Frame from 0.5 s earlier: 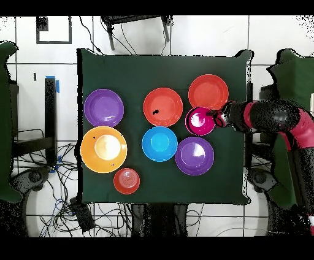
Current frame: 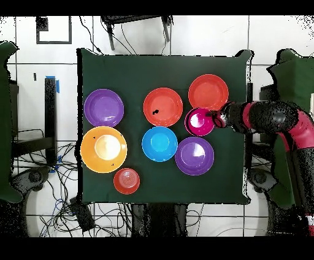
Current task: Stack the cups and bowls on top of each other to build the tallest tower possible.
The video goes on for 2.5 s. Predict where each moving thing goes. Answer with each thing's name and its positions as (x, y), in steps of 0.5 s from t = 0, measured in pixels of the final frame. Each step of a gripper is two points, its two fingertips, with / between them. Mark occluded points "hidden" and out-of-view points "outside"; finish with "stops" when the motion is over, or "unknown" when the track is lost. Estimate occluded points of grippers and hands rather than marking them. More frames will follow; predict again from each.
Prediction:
small pink bowl: (199, 122) (199, 123) (201, 122) (205, 119) stops
gripper: (209, 113)/(209, 113) (207, 114)/(207, 114) (208, 113)/(208, 113) (214, 110)/(214, 110) stops

